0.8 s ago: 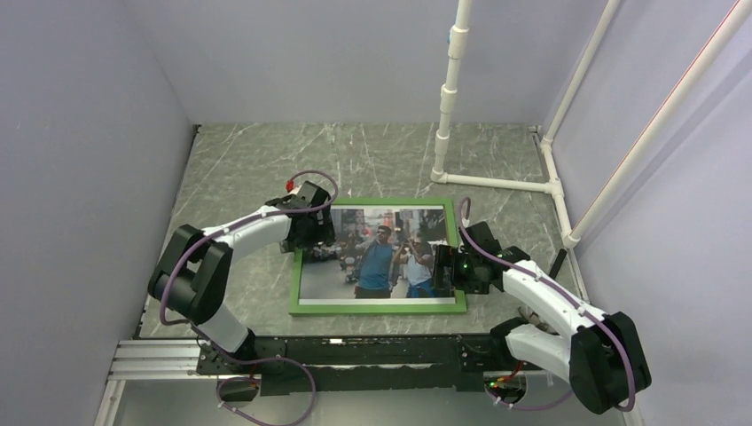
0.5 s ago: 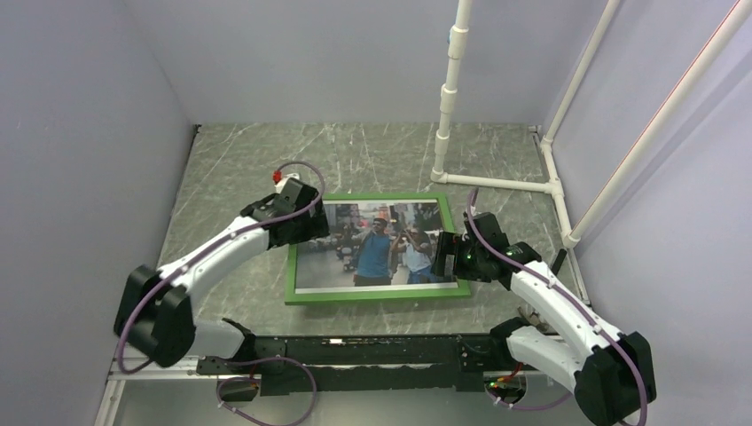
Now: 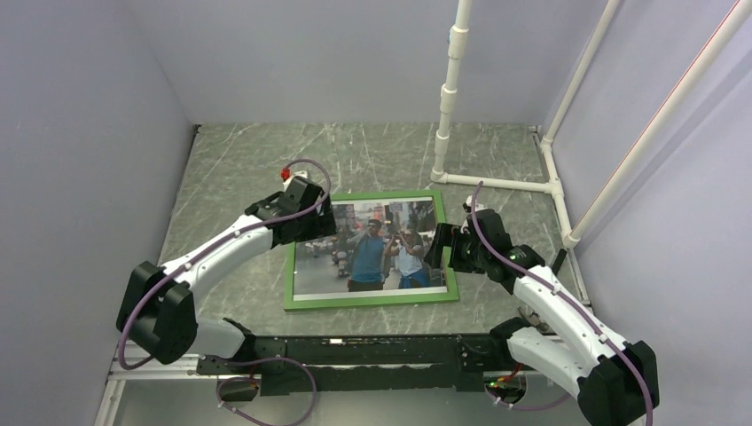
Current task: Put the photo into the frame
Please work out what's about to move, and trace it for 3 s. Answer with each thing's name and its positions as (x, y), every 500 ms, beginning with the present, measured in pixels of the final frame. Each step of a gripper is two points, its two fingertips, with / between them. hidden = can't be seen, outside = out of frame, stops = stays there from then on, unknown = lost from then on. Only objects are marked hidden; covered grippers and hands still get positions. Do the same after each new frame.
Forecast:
robot's left gripper: (299, 236)/(332, 229) (294, 239)/(326, 231) (282, 223)/(315, 216) (243, 236)/(277, 229) (218, 237)/(252, 229) (221, 220)/(254, 216) (229, 206)/(263, 207)
robot's right gripper: (426, 258)/(456, 262) (424, 275)/(454, 280) (424, 275)/(453, 282) (457, 217)/(489, 226) (490, 226)/(523, 238) (492, 207)/(524, 218) (491, 204)/(522, 214)

